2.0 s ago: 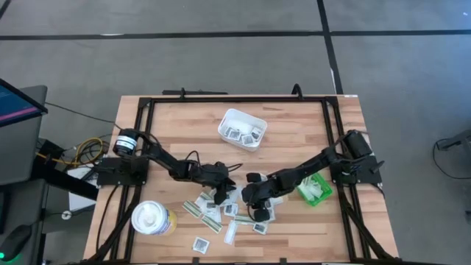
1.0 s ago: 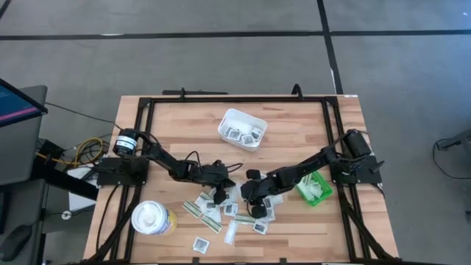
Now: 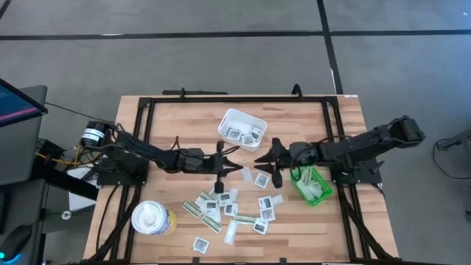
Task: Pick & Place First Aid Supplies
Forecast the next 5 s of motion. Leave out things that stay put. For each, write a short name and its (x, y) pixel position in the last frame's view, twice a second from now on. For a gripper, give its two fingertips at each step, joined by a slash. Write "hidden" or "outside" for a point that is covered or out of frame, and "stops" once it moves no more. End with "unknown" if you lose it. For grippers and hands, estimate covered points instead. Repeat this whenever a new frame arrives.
wrapped bandage strip: (247, 174) (248, 170) (247, 169) (247, 169) hidden hidden hidden (301, 177) (301, 178) stops
robot's right gripper: (254, 168)/(254, 163) (249, 168)/(249, 164) (243, 170)/(243, 166) (243, 172)/(243, 172) (262, 172)/(262, 172) (301, 181)/(301, 181) (307, 178)/(308, 177) (301, 192)/(302, 189) (292, 187)/(293, 185) (265, 179)/(265, 176) (266, 178)/(267, 174)

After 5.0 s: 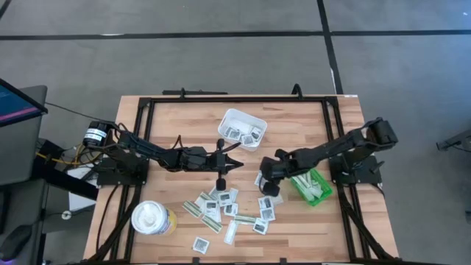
square wipe packet: (262, 180) (262, 180) (262, 180) (261, 183) (261, 183) (258, 180) (251, 148) hidden hidden (255, 136) (255, 136)
robot's left gripper: (244, 164)/(244, 164) (244, 164)/(244, 164) (244, 164)/(244, 164) (244, 164)/(244, 164) (244, 164)/(244, 164) (244, 164)/(244, 164) (244, 164)/(244, 164) (244, 164)/(244, 164) (244, 166)/(244, 166) (236, 188)/(236, 193) (229, 196)/(229, 200)
robot's right gripper: (266, 178)/(267, 174) (266, 181)/(268, 175) (265, 183)/(268, 175) (263, 187)/(265, 180) (264, 184)/(266, 177) (264, 178)/(264, 178) (249, 142)/(249, 142) (252, 130)/(253, 127) (250, 140)/(252, 135) (272, 165)/(273, 160) (272, 162)/(273, 157)

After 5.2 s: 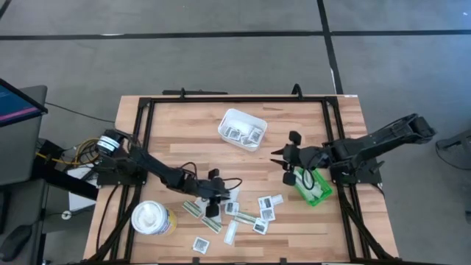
square wipe packet: (224, 198) (225, 197) (227, 193) (228, 190) (228, 189) (228, 188) (229, 182) (232, 138) (231, 130) stops
robot's left gripper: (230, 194)/(230, 199) (224, 190)/(225, 195) (226, 189)/(226, 189) (230, 186)/(230, 187) (219, 180)/(220, 186) (224, 183)/(225, 187) (228, 179)/(228, 179) (230, 130)/(230, 130) (234, 138)/(235, 141) (221, 173)/(222, 178) (218, 169)/(219, 175)
robot's right gripper: (270, 159)/(271, 153) (270, 159)/(271, 154) (270, 160)/(271, 155) (268, 163)/(269, 158) (265, 167)/(266, 162) (266, 167)/(266, 162) (266, 167)/(266, 162) (265, 166)/(266, 161) (265, 163)/(266, 158) (266, 168)/(266, 163) (266, 168)/(266, 163)

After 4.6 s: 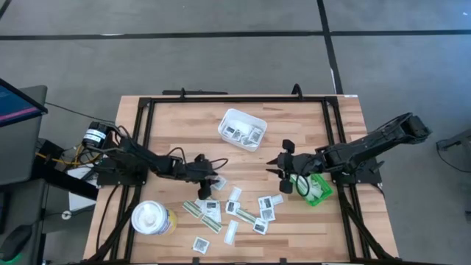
square wipe packet: (219, 183) (219, 183) (222, 177) (234, 158) (235, 148) (236, 139) (236, 130) stops
robot's left gripper: (218, 175)/(219, 181) (219, 171)/(220, 177) (220, 174)/(221, 176) (234, 151)/(234, 152) (233, 121)/(233, 122) (240, 147)/(240, 152) (225, 198)/(224, 203) (216, 198)/(216, 202) (214, 205)/(214, 209) (214, 200)/(213, 205) (210, 200)/(210, 205)
robot's right gripper: (266, 168)/(266, 163) (266, 168)/(266, 163) (266, 168)/(266, 163) (265, 166)/(266, 160) (265, 163)/(266, 158) (265, 163)/(266, 158) (265, 163)/(266, 158) (262, 156)/(263, 151) stops

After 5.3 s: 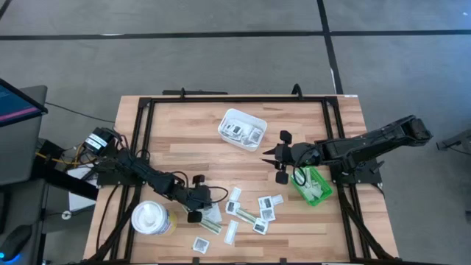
square wipe packet: (208, 208) (210, 202) (210, 201) (211, 201) (212, 199) (215, 198) (215, 198) (217, 196) (220, 183) (227, 158) (234, 130)
green striped bandage: hidden hidden hidden hidden hidden hidden (217, 194) (217, 193) (218, 187) (219, 183) (219, 183)
white bandage strip: hidden (208, 205) (208, 205) (209, 204) (210, 203) (213, 202) (214, 201) (215, 199) (216, 196) (216, 192) (215, 191)
white bandage strip: (216, 212) (219, 207) (219, 206) (219, 206) (220, 205) (221, 204) (223, 203) (224, 202) (225, 199) stops
robot's left gripper: (211, 201)/(210, 204) (220, 190)/(220, 191) (211, 193)/(211, 198) (211, 193)/(211, 200) (213, 192)/(213, 192) (215, 194)/(215, 196) (214, 192)/(215, 198) (214, 192)/(215, 198) (219, 181)/(219, 181) (228, 147)/(228, 147) (230, 125)/(230, 125)

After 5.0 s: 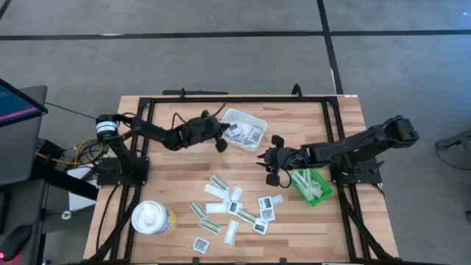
green striped bandage: (219, 183) (219, 183) (219, 183) (219, 183) (220, 183) (222, 184) (223, 182) (225, 179) (225, 178) (227, 178) (229, 179)
robot's left gripper: (230, 125)/(230, 125) (234, 131)/(236, 135) (236, 153)/(237, 158) (226, 174)/(226, 179) (221, 182)/(222, 187) (222, 181)/(222, 182) (226, 181)/(226, 181) (227, 177)/(227, 178) (219, 165)/(220, 169) (219, 167)/(220, 171) (226, 171)/(226, 171)
robot's right gripper: (256, 162)/(257, 157) (246, 178)/(246, 173) (240, 199)/(239, 190) (240, 191)/(240, 184) (237, 190)/(236, 182) (236, 190)/(236, 183) (234, 181)/(235, 176) stops

